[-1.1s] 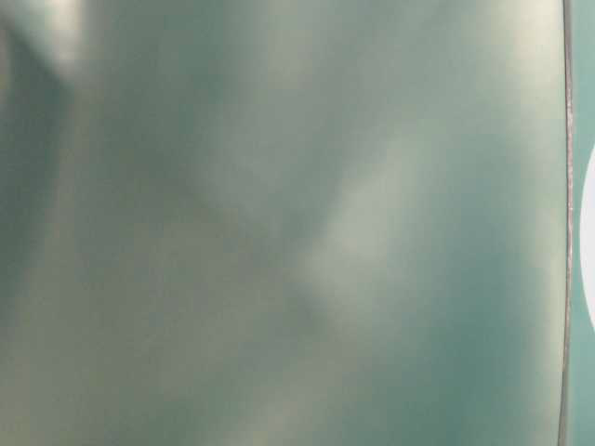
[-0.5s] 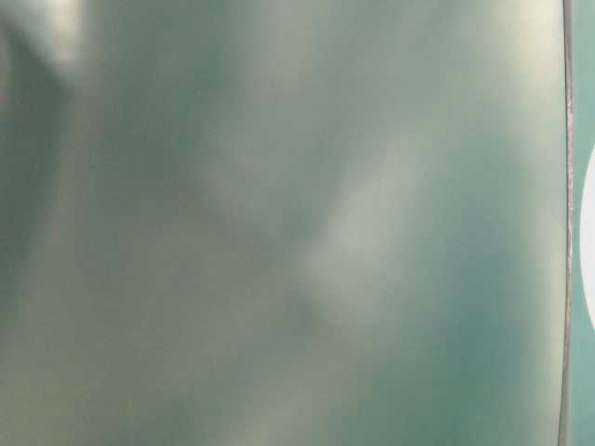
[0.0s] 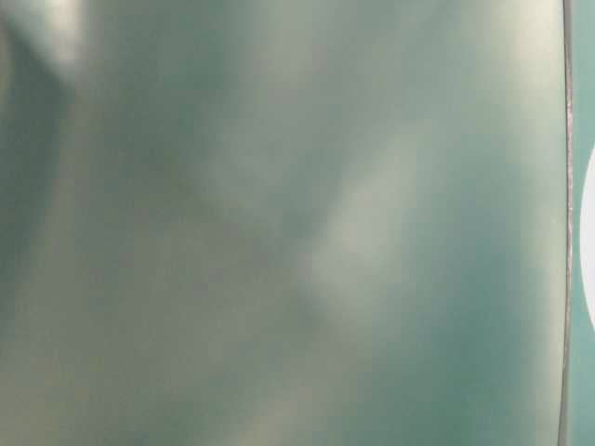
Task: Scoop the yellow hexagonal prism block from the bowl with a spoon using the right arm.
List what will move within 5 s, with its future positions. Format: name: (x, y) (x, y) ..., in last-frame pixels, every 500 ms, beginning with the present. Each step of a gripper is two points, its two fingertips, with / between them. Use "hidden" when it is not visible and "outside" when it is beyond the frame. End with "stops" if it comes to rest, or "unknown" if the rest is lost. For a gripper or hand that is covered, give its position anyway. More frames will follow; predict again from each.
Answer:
red spoon: hidden hidden hidden hidden hidden hidden hidden hidden hidden (549, 82) (554, 96)
black robot gripper: outside outside outside outside outside outside outside outside outside (523, 40)/(516, 48) (543, 85)/(536, 95)

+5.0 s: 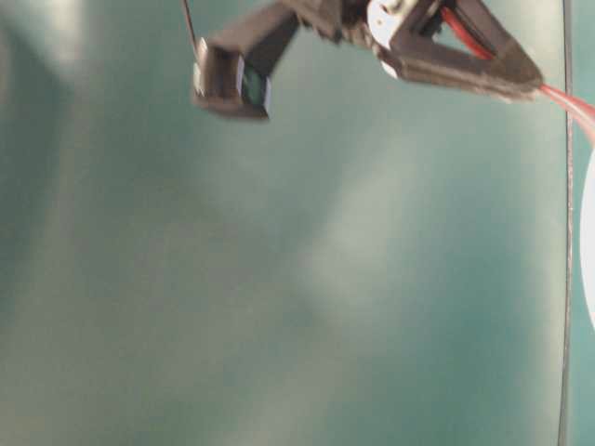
red spoon: (554, 96) (568, 117) (577, 122) (580, 148) (576, 187) (572, 205) (569, 209) (564, 218) (529, 208) (487, 193) (445, 179)
yellow hexagonal block: hidden hidden hidden hidden hidden hidden hidden (591, 321) (550, 301) (500, 277) (449, 253)
black robot gripper: (542, 85)/(535, 94) (578, 119)/(574, 128) (593, 136)/(593, 143) (593, 165)/(593, 172) (593, 200)/(592, 207) (593, 216)/(587, 222) (584, 215)/(578, 222) (565, 212)/(560, 218) (526, 194)/(520, 200) (482, 173)/(474, 179) (437, 152)/(429, 157)

